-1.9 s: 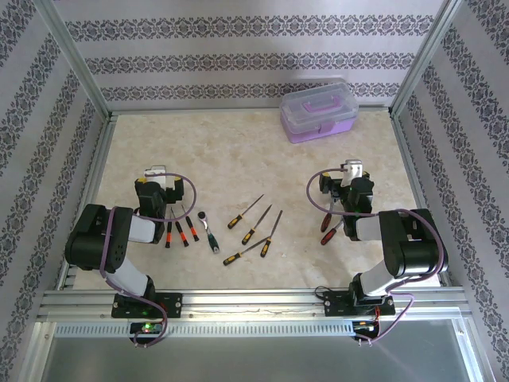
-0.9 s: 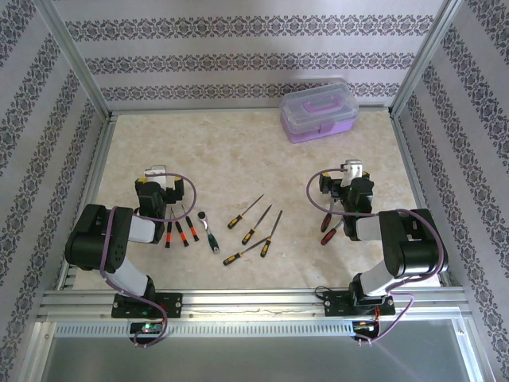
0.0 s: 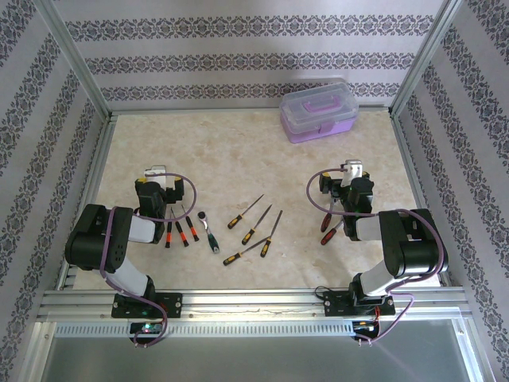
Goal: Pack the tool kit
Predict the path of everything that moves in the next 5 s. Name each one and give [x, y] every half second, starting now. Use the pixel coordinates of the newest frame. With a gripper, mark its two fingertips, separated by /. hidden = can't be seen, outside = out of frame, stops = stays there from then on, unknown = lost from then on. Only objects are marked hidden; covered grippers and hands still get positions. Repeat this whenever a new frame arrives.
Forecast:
purple toolbox with clear lid: [319, 112] [319, 112] [319, 112] [319, 112] [319, 112] [319, 112] [319, 112] [314, 114] [287, 128] [258, 147] [237, 163]
robot's left gripper: [147, 178]/[175, 178] [147, 178]/[174, 177] [121, 149]/[147, 135] [143, 153]/[162, 135] [170, 147]/[185, 130] [182, 154]/[196, 138] [184, 154]/[198, 138] [185, 156]/[199, 140] [185, 156]/[200, 141] [187, 157]/[202, 143] [188, 156]/[206, 144]
robot's right gripper: [327, 172]/[354, 172] [328, 172]/[355, 172] [337, 139]/[366, 147] [347, 162]/[363, 178] [337, 139]/[352, 159] [326, 109]/[338, 132] [325, 107]/[334, 129] [322, 109]/[332, 126] [300, 121]/[313, 134] [248, 150]/[266, 153] [245, 147]/[263, 150]

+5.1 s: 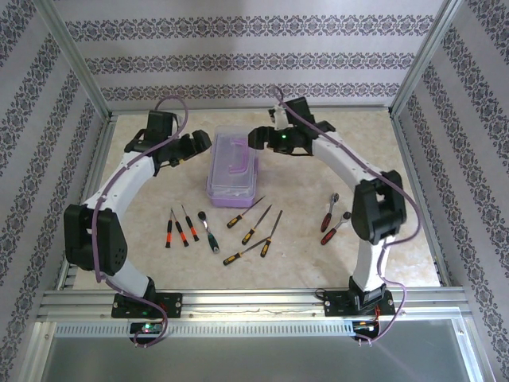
robot's left gripper: [188, 154]/[207, 144] [208, 152]/[232, 153] [210, 158]/[232, 161] [209, 156]/[227, 157] [208, 155]/[226, 156] [206, 155]/[224, 156] [205, 155]/[223, 155] [205, 154]/[222, 154] stops
robot's right gripper: [250, 143]/[268, 146] [274, 171]/[287, 179] [270, 174]/[283, 181] [259, 165]/[269, 174] [255, 156]/[263, 165] [250, 157]/[257, 167] [248, 156]/[254, 166] [247, 153]/[251, 165] [247, 152]/[250, 164] [249, 150]/[249, 163] [256, 148]/[256, 160]

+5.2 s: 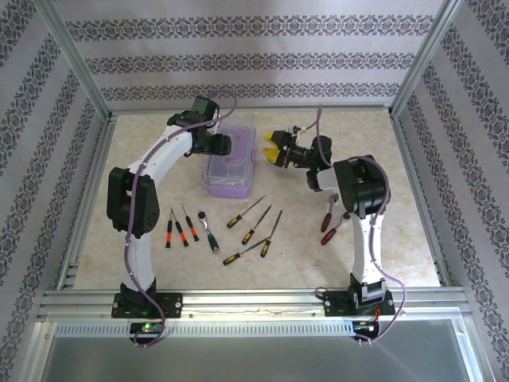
robot's left gripper: [207, 150]/[225, 152] [206, 150]/[226, 152] [206, 151]/[229, 152] [206, 144]/[233, 145] [213, 151]/[233, 153] [211, 152]/[229, 153] [211, 152]/[229, 153] [211, 152]/[229, 153] [210, 152]/[228, 153] stops
robot's right gripper: [265, 137]/[264, 149] [264, 138]/[263, 150] [266, 146]/[267, 157] [267, 146]/[273, 157] [263, 149]/[272, 159] [256, 152]/[260, 163] [255, 150]/[257, 161] [253, 154]/[255, 165] [252, 154]/[253, 166] [253, 152]/[253, 164] [269, 123]/[267, 132]

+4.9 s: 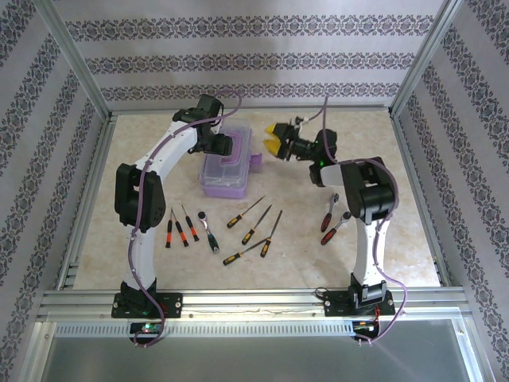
purple toolbox with clear lid: [226, 159] [239, 156] [252, 156] [255, 157] [256, 157] [257, 157] [259, 156] [261, 154] [263, 152] stops
robot's left gripper: [206, 151]/[224, 153] [216, 146]/[234, 148] [234, 145]/[255, 149] [232, 137]/[257, 142] [235, 147]/[254, 151] [236, 150]/[254, 152] [238, 149]/[254, 145] [241, 149]/[255, 143] [224, 142]/[245, 133] [192, 160]/[215, 151] [192, 167]/[215, 159]
robot's right gripper: [266, 131]/[264, 142] [284, 139]/[284, 147] [304, 144]/[316, 149] [293, 163]/[308, 167] [286, 165]/[300, 169] [279, 159]/[292, 164] [277, 151]/[286, 159] [273, 144]/[279, 152] [272, 144]/[277, 153] [262, 140]/[268, 148] [252, 136]/[259, 143]

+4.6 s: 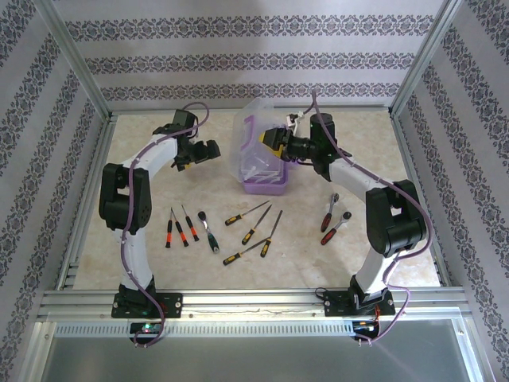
robot's left gripper: [191, 164]/[215, 156] [192, 167]/[215, 159] [190, 169]/[213, 162] [190, 175]/[213, 167] [190, 175]/[213, 167] [168, 135]/[195, 126] [219, 116]/[248, 116] [214, 130]/[241, 136] [219, 144]/[236, 148] [208, 153]/[222, 152] [208, 161]/[221, 157]
robot's right gripper: [259, 139]/[266, 147] [248, 136]/[257, 142] [237, 136]/[247, 140] [226, 140]/[238, 142] [237, 136]/[250, 138] [296, 141]/[310, 147] [294, 159]/[307, 165] [285, 167]/[298, 172] [284, 172]/[288, 174] [287, 170]/[289, 171] [291, 168]/[293, 169]

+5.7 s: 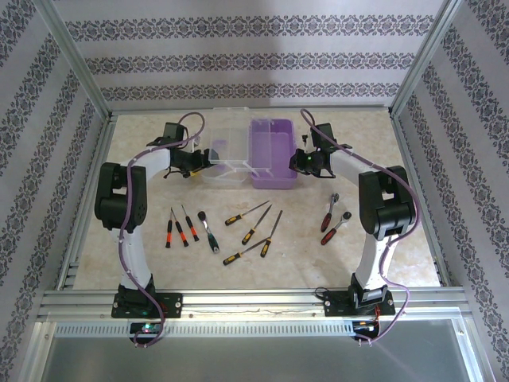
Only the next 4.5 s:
red-handled ratchet wrench: [329, 213] [329, 213] [329, 213] [329, 213] [329, 213] [330, 213] [330, 213] [330, 213] [328, 211] [319, 192]
robot's left gripper: [200, 170]/[217, 163] [189, 162]/[207, 151] [173, 149]/[192, 135] [178, 148]/[197, 134] [232, 155]/[245, 145] [241, 160]/[252, 150] [241, 158]/[251, 148] [241, 158]/[251, 148] [241, 158]/[251, 148] [235, 159]/[247, 149]
robot's right gripper: [291, 166]/[292, 167] [289, 165]/[291, 166] [286, 163]/[293, 166] [296, 155]/[311, 159] [326, 188]/[338, 191] [330, 202]/[339, 205] [327, 208]/[335, 211] [328, 210]/[330, 211] [327, 209]/[328, 209] [318, 189]/[318, 189]

